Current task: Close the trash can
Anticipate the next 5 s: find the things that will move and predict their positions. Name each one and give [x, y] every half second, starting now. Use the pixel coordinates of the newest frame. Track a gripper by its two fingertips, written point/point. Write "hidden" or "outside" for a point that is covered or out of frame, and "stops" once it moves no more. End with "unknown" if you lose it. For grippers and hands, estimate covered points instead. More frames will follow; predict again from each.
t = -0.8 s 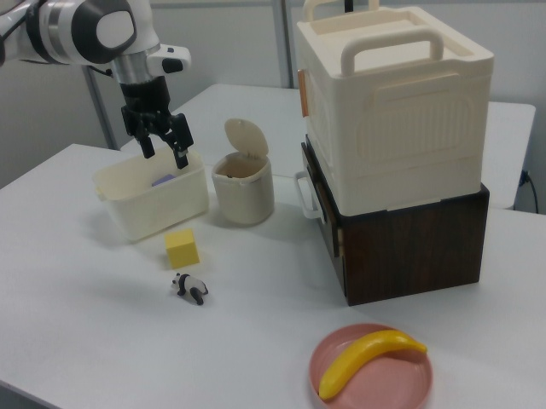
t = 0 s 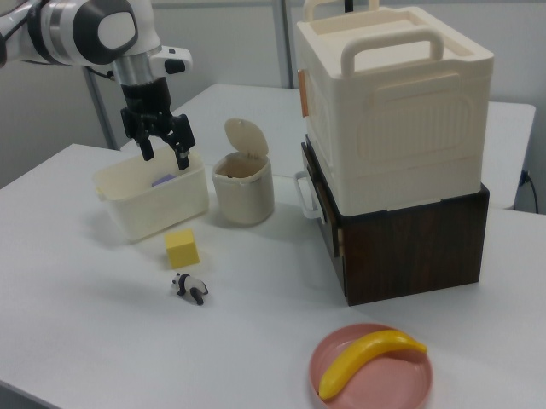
black robot gripper: [148, 158]/[184, 168] [167, 149]/[190, 155] [185, 140]/[196, 141] [205, 129]/[209, 128] [227, 117]/[230, 116] [239, 115]/[242, 113] [232, 132]/[235, 131] [226, 150]/[229, 148] [204, 162]/[214, 162] [157, 166]/[185, 169] [127, 168]/[167, 174]

